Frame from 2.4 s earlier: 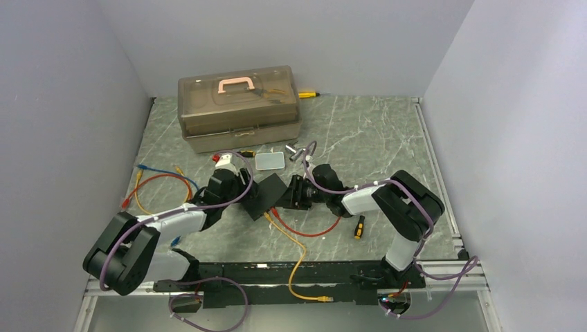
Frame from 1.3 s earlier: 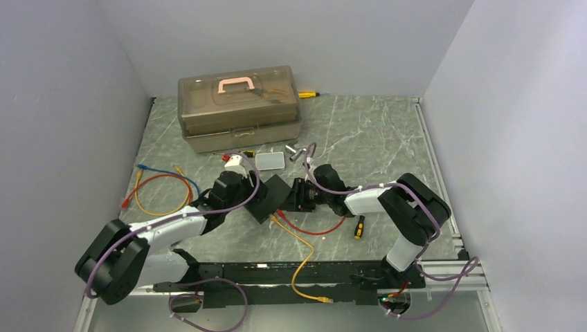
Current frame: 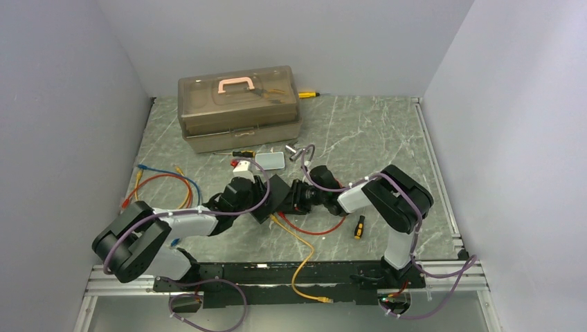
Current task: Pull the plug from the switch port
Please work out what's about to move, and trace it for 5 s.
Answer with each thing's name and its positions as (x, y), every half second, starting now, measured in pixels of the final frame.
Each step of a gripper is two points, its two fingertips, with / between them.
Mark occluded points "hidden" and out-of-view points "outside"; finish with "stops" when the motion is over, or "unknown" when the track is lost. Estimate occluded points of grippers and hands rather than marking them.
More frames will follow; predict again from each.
robot's left gripper: (264, 193)/(271, 193) (269, 193)/(275, 193) (270, 194)/(275, 194) (269, 194)/(277, 194) (253, 193)/(268, 191) (248, 193)/(261, 191) (251, 192)/(263, 191) stops

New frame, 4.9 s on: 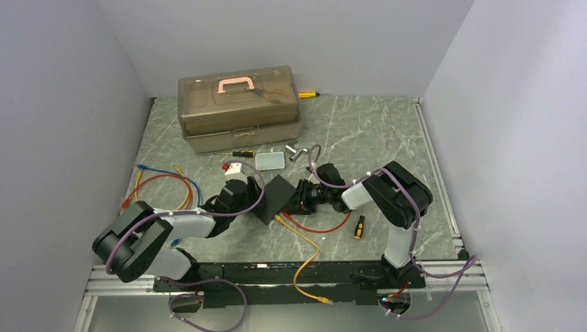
robot's left gripper: (253, 194)/(265, 192) (254, 193)/(265, 192) (250, 196)/(268, 195) (250, 200)/(274, 203) (256, 204)/(280, 212) (254, 203)/(276, 211) (253, 203)/(276, 210) (254, 202)/(276, 209) (255, 202)/(277, 209) stops

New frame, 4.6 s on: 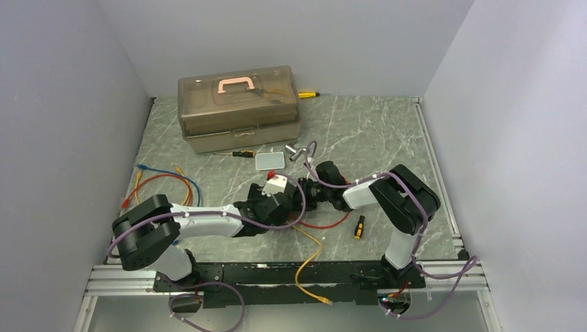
robot's left gripper: (257, 201)/(279, 208) (259, 200)/(281, 207) (257, 199)/(280, 206) (259, 197)/(284, 205) (243, 188)/(266, 187) (257, 188)/(274, 186) (261, 187)/(274, 185) (261, 188)/(272, 186) (262, 188)/(273, 185) (264, 189)/(274, 187) (267, 189)/(277, 187)
robot's right gripper: (284, 209)/(286, 210) (286, 208)/(288, 208) (289, 210)/(290, 210) (288, 208)/(295, 210) (293, 199)/(300, 202) (289, 198)/(295, 201) (285, 203)/(289, 206) (284, 206)/(286, 208) stops

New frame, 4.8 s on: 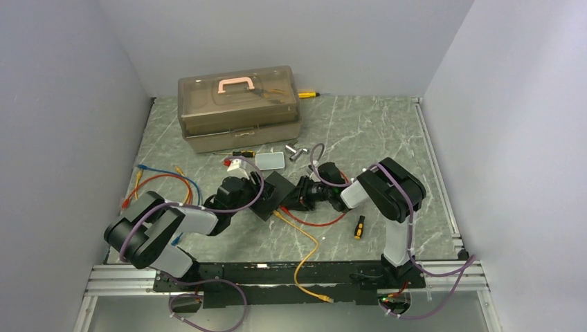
robot's left gripper: (265, 188)/(275, 187) (268, 189)/(278, 187) (264, 191)/(276, 189) (244, 197)/(262, 196) (247, 194)/(263, 193) (247, 194)/(262, 193) (248, 194)/(263, 193) (247, 197)/(265, 197) (249, 195)/(273, 201) (256, 197)/(279, 208) (255, 195)/(276, 204)

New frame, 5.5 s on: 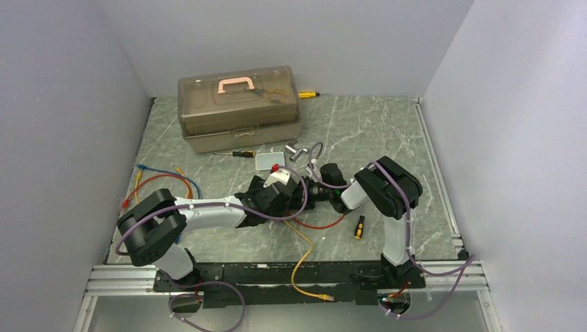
robot's left gripper: (256, 195)/(277, 204) (256, 195)/(277, 204) (255, 193)/(278, 201) (254, 189)/(280, 196) (238, 197)/(264, 198) (245, 196)/(270, 196) (245, 199)/(269, 200) (245, 199)/(268, 200) (246, 194)/(269, 195) (247, 191)/(270, 191) (237, 201)/(260, 199)
robot's right gripper: (282, 205)/(283, 206) (283, 207)/(284, 208) (286, 212)/(287, 213) (296, 199)/(303, 201) (318, 196)/(328, 196) (334, 174)/(349, 175) (332, 176)/(348, 175) (339, 170)/(340, 170) (342, 162)/(343, 162) (307, 200)/(317, 196) (295, 217)/(301, 213)

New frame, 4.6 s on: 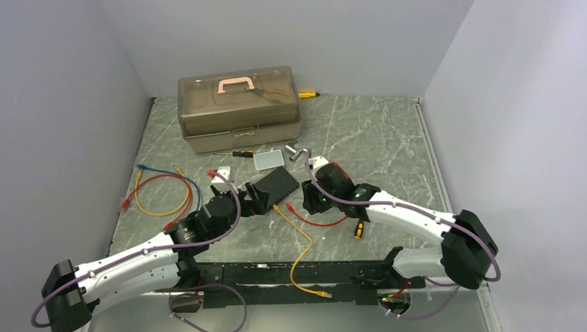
red ethernet cable: (346, 217) (346, 217) (346, 217) (332, 205) (306, 191) (292, 192) (276, 185) (235, 160) (196, 141) (171, 171) (180, 195)
robot's left gripper: (245, 192)/(269, 192) (236, 202)/(259, 200) (236, 203)/(258, 200) (237, 196)/(259, 195) (268, 177)/(282, 195) (288, 180)/(299, 200) (297, 190)/(298, 191) (284, 183)/(284, 183) (198, 145)/(198, 145) (172, 160)/(172, 160) (163, 187)/(188, 179)
robot's right gripper: (304, 205)/(313, 201) (294, 217)/(300, 213) (296, 214)/(299, 212) (304, 185)/(305, 185) (293, 160)/(293, 160) (285, 161)/(286, 161) (285, 165)/(285, 164) (284, 172)/(300, 164) (314, 170)/(332, 161) (298, 184)/(319, 175) (293, 189)/(315, 180)

